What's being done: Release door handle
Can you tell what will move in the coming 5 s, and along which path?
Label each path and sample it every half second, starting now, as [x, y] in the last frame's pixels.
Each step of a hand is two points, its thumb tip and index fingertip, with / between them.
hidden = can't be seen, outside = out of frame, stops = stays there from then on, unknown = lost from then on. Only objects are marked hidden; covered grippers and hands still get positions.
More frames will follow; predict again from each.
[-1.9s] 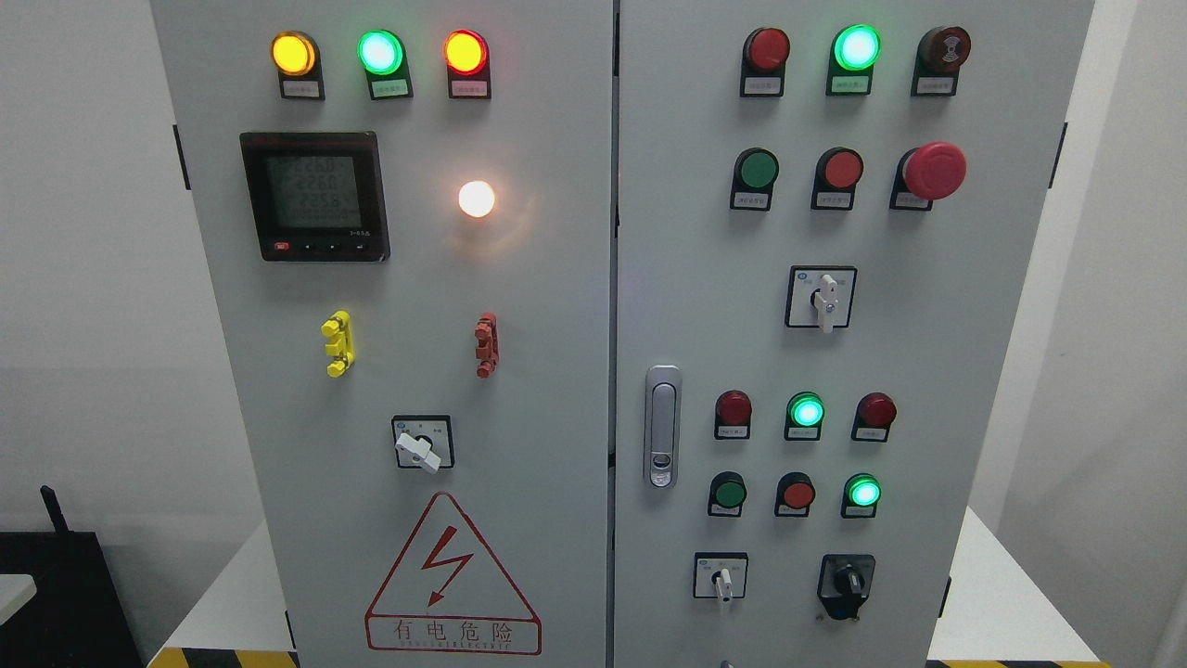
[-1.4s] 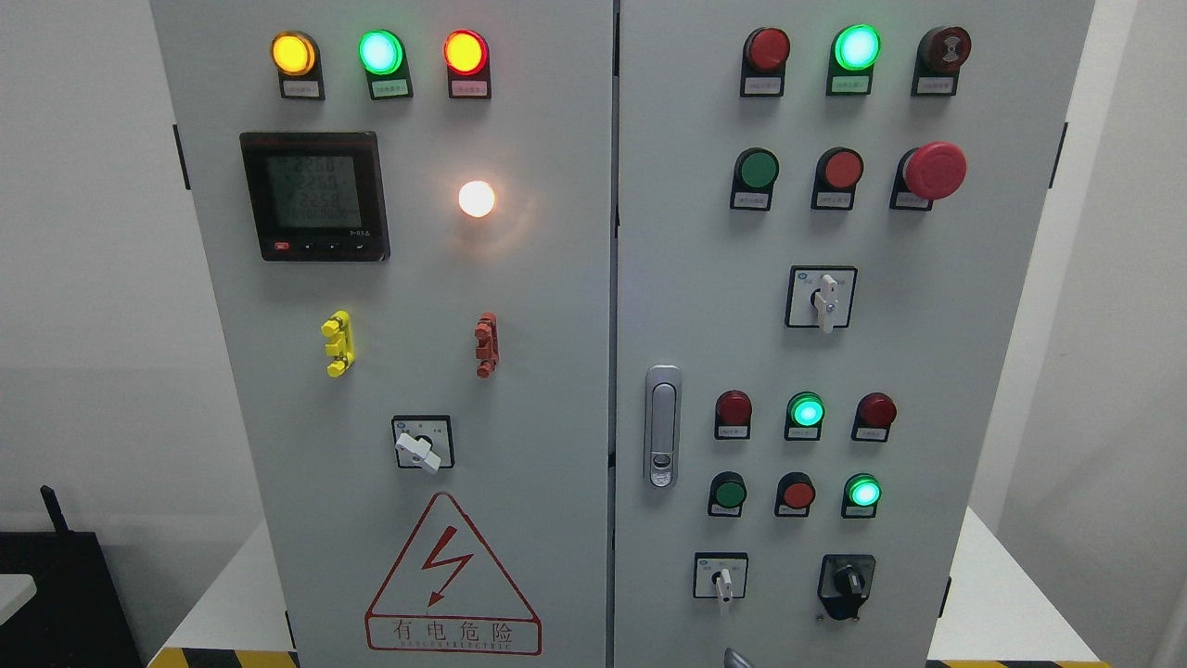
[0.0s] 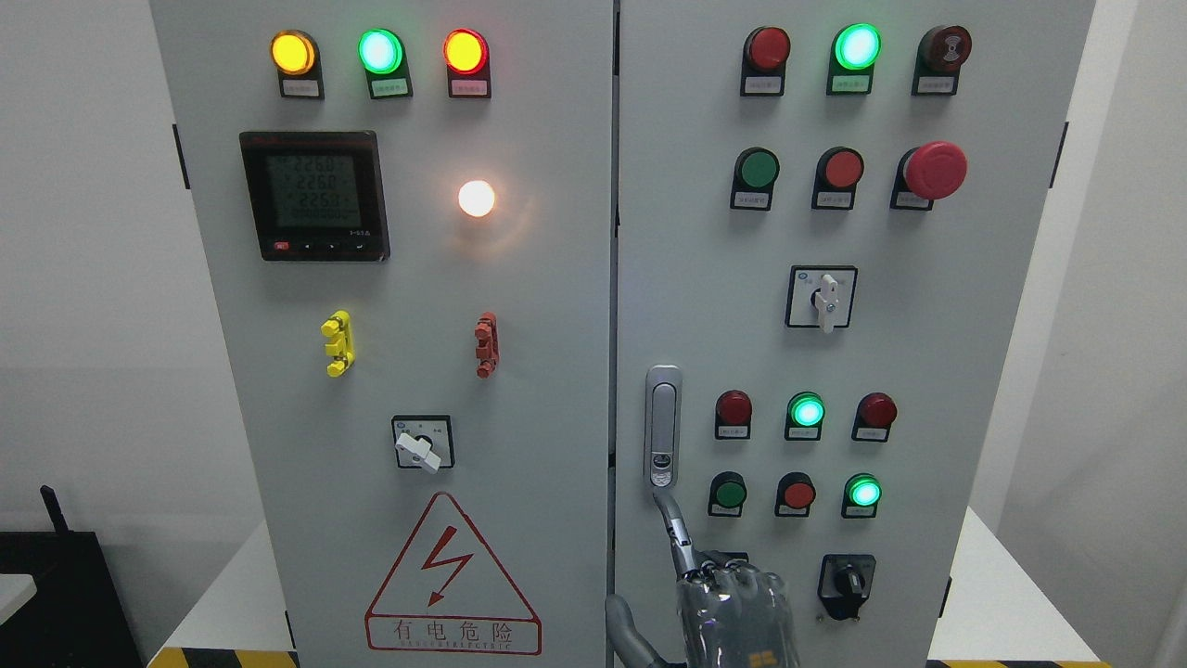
grey five-fingered robot hand: [614, 599]/[658, 488] [620, 580]/[661, 477] [626, 576]/[664, 474] [627, 576]/[664, 473] [627, 577]/[664, 473] [627, 579]/[665, 473] [635, 575]/[672, 484] [648, 569]/[682, 502] [647, 550]/[687, 505] [643, 528]/[691, 504] [637, 504]/[692, 494]

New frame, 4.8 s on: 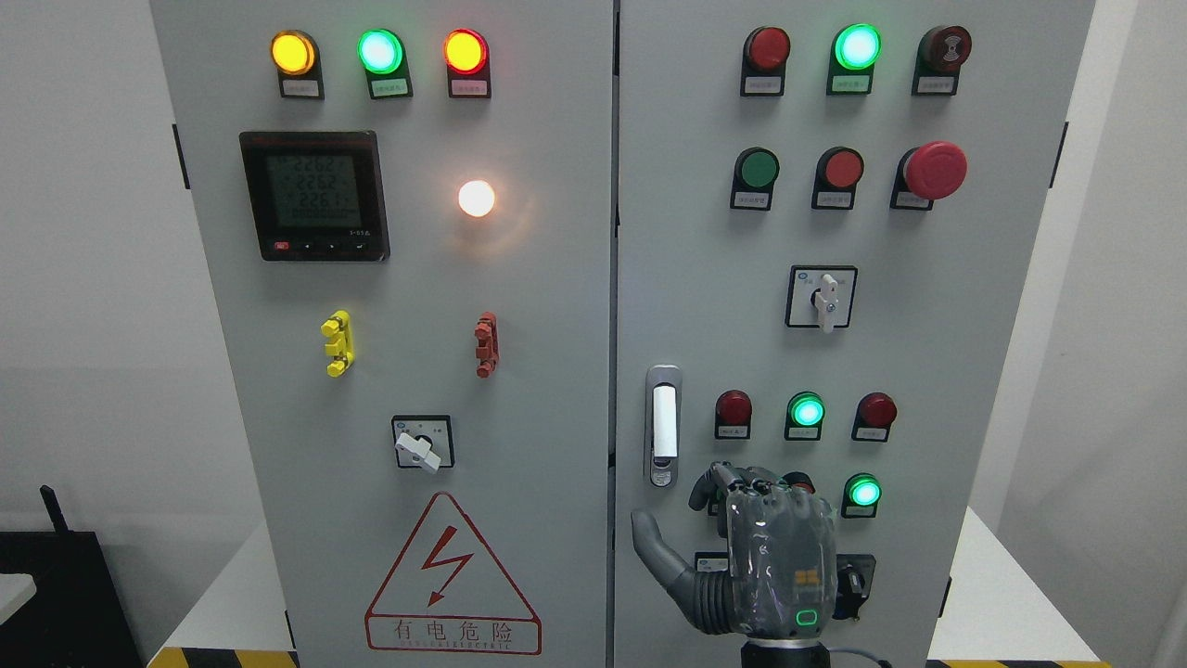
grey five-fingered robot hand: [640, 514]/[694, 503] [632, 489]/[688, 480] [627, 469]/[684, 466] [628, 463]/[686, 467] [633, 459]/[688, 469] [642, 457]/[690, 471] [648, 454]/[695, 472] [655, 451]/[701, 473] [665, 451]/[710, 475] [675, 449]/[719, 477] [683, 441]/[726, 476]

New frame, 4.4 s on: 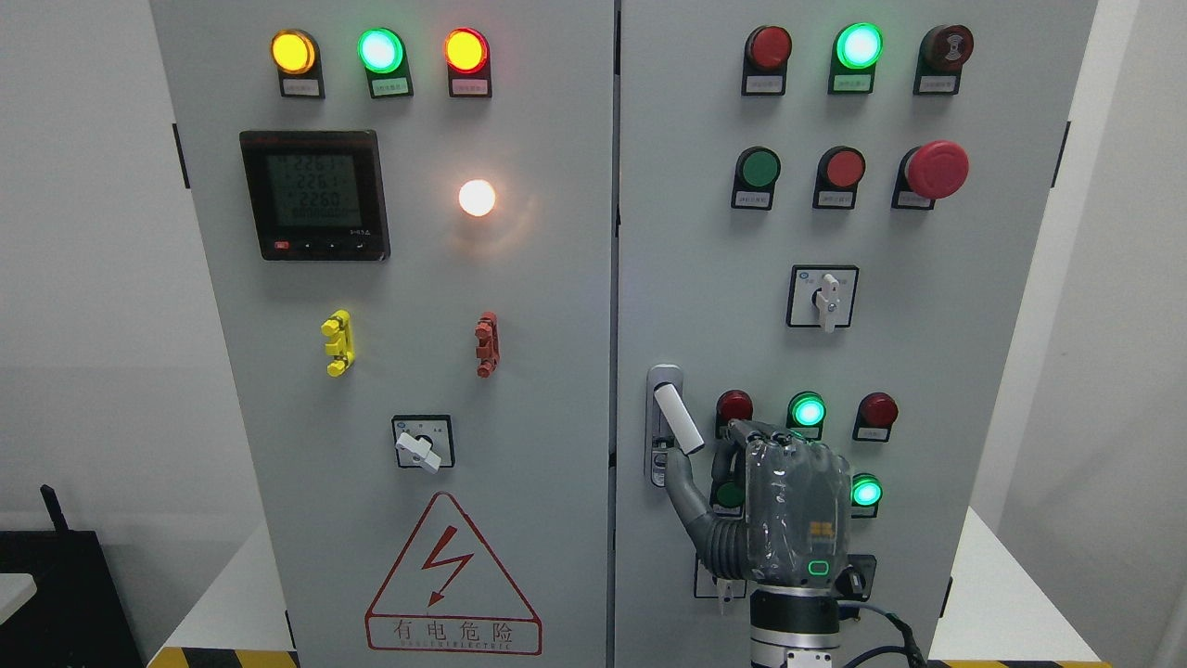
grey five-fingered robot hand: [673, 451]/[718, 477] [681, 443]/[725, 476] [690, 440]/[730, 475] [698, 443]/[732, 474] [705, 442]/[734, 473] [708, 436]/[736, 468] stops

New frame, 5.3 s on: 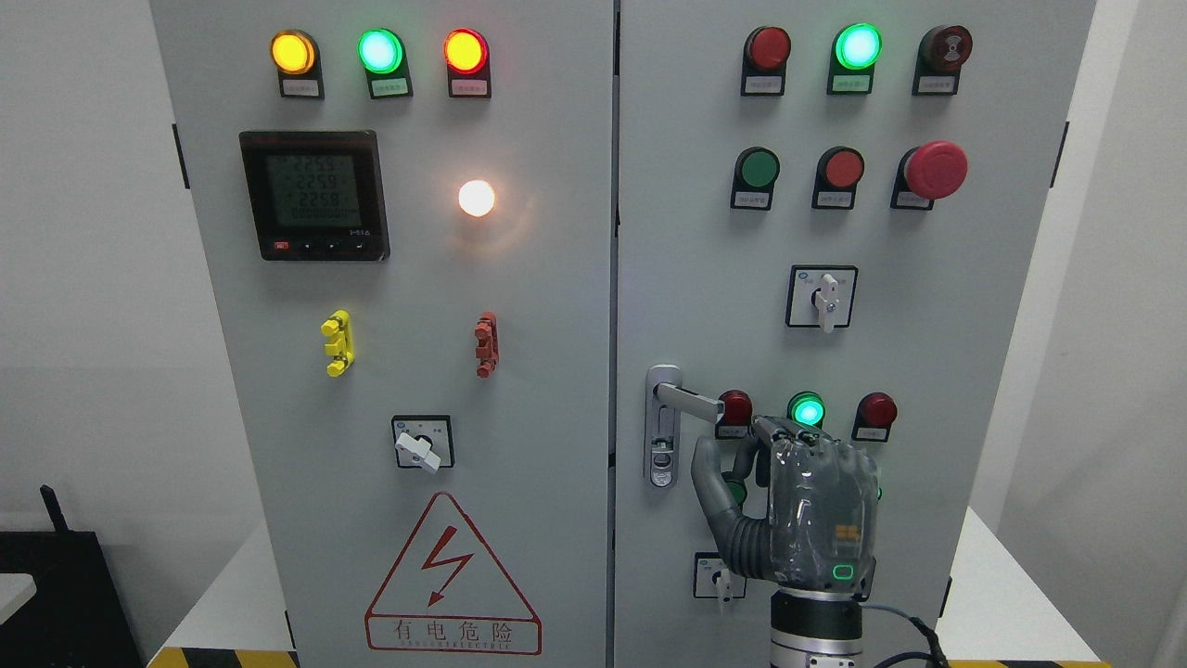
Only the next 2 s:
grey five-fingered robot hand: [705, 440]/[738, 475] [720, 480]/[746, 488] [736, 494]/[776, 439] [749, 499]/[803, 416] [760, 500]/[828, 400]

